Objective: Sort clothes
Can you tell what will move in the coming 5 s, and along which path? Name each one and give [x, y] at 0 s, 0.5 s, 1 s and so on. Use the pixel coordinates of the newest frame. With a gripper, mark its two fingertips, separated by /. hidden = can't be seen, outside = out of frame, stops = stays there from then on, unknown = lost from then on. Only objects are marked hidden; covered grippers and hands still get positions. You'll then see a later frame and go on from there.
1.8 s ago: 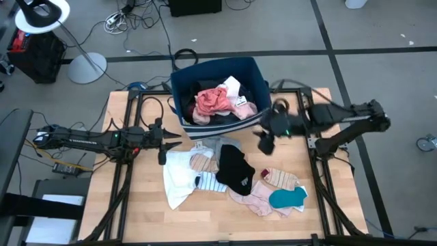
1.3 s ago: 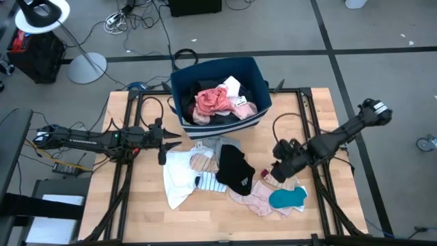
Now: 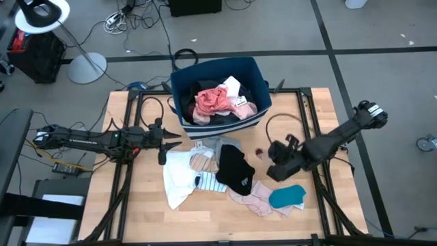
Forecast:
beige striped sock with maroon toe: [269, 161] [249, 116] [244, 77] [247, 85] [249, 92] [251, 98] stops
teal sock: [287, 197] [287, 197] [287, 197] [287, 197] [287, 197] [287, 197] [287, 197] [286, 197] [284, 185] [276, 146] [255, 105]
robot's right gripper: [271, 156]/[271, 156] [251, 113]/[251, 113] [248, 75]/[248, 75] [254, 92]/[257, 89] [270, 103]/[274, 98] [282, 149]/[287, 144] [292, 180]/[298, 175] [295, 191]/[301, 187] [290, 184]/[291, 184] [286, 146]/[286, 146] [266, 95]/[266, 95]

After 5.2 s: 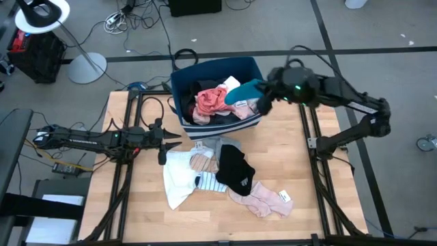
teal sock: [244, 92] [235, 96] stops
white garment: [183, 175] [183, 175] [183, 175] [183, 175] [183, 175] [183, 175] [184, 176] [187, 172] [193, 156] [198, 128] [204, 97]
robot's left gripper: [181, 137]/[182, 142] [181, 137]/[182, 143] [181, 137]/[182, 143] [182, 135]/[183, 141] [182, 138]/[182, 144] [178, 154]/[180, 159] [179, 162]/[181, 165] [183, 166]/[183, 166] [188, 148]/[188, 148] [196, 96]/[196, 96] [204, 60]/[204, 60]
robot's right gripper: [255, 86]/[255, 86] [236, 96]/[239, 92] [252, 95]/[257, 88] [256, 129]/[260, 121] [253, 150]/[256, 143] [254, 149]/[258, 143] [254, 151]/[258, 144] [254, 151]/[258, 144] [247, 157]/[249, 151] [245, 156]/[247, 150] [243, 154]/[245, 149]

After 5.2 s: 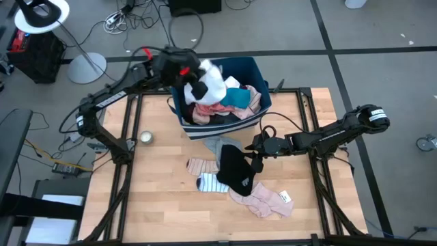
white garment: [206, 84] [204, 95] stops
black garment: [235, 169] [235, 169] [235, 169] [235, 169] [235, 169] [233, 163] [228, 147] [226, 132] [227, 119] [228, 106] [231, 102]
robot's left gripper: [204, 70]/[205, 71] [198, 99]/[201, 104] [202, 90]/[205, 95] [196, 108]/[199, 114] [192, 141]/[193, 148] [192, 150]/[193, 155] stops
robot's right gripper: [243, 154]/[245, 149] [243, 154]/[245, 149] [243, 154]/[245, 149] [243, 154]/[245, 149] [240, 162]/[241, 156] [231, 160]/[231, 159] [229, 145]/[229, 145] [233, 88]/[233, 88] [239, 64]/[239, 64] [227, 95]/[230, 92] [224, 102]/[231, 95]

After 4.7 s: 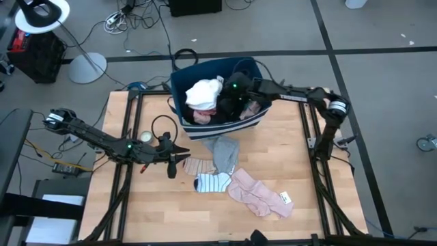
gray garment: [222, 153] [222, 153] [222, 153] [222, 153] [225, 156] [229, 156] [229, 141] [221, 122] [214, 103] stops
robot's left gripper: [190, 151]/[191, 155] [190, 151]/[191, 155] [193, 153]/[193, 157] [212, 155]/[214, 159] [218, 150]/[220, 153] [226, 154]/[226, 154] [228, 123]/[228, 123] [213, 88]/[213, 88] [209, 102]/[210, 102] [211, 98]/[213, 101] [205, 110]/[206, 114]
robot's right gripper: [225, 101]/[230, 96] [227, 94]/[234, 87] [242, 93]/[247, 84] [257, 117]/[261, 106] [266, 139]/[269, 127] [265, 146]/[270, 135] [259, 150]/[264, 141] [256, 151]/[261, 142] stops

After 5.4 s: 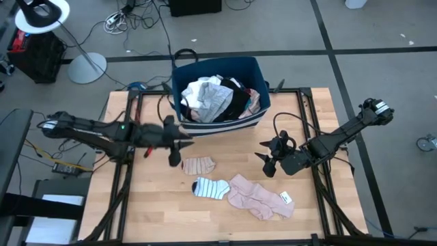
beige striped sock: [198, 165] [198, 165] [198, 165] [206, 169] [214, 122] [222, 95] [226, 97] [230, 100] stops
robot's left gripper: [193, 137]/[194, 142] [182, 150]/[184, 153] [184, 162]/[186, 165] [198, 163]/[198, 163] [210, 125]/[210, 125] [214, 87]/[214, 87] [225, 97]/[226, 98] [225, 95]/[227, 99] [214, 120]/[215, 126] [199, 147]/[200, 153] [197, 159]/[197, 165]
robot's right gripper: [255, 153]/[260, 144] [255, 153]/[260, 144] [255, 153]/[260, 144] [255, 153]/[259, 144] [254, 152]/[259, 143] [254, 151]/[259, 141] [254, 151]/[259, 141] [255, 151]/[259, 142] [256, 160]/[259, 150] [257, 184]/[259, 175] [255, 194]/[257, 188]

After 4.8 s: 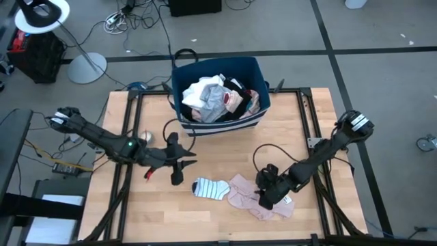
pink garment with tag: [259, 198] [254, 180] [249, 162] [237, 122] [224, 93] stops
robot's left gripper: [196, 154]/[197, 160] [195, 161]/[196, 167] [194, 161]/[195, 166] [194, 160]/[195, 165] [193, 160]/[194, 166] [193, 160]/[194, 166] [193, 160]/[194, 166] [193, 162]/[194, 167] [198, 174]/[198, 179] [198, 180]/[198, 185] [203, 184]/[203, 184]
robot's right gripper: [255, 192]/[257, 185] [255, 188]/[256, 187] [257, 158]/[257, 158] [246, 107]/[246, 107] [230, 61]/[230, 61] [217, 76]/[217, 75] [217, 103]/[221, 97] [221, 93]/[226, 86] [234, 90]/[238, 81] [238, 112]/[240, 102] [244, 123]/[245, 112]

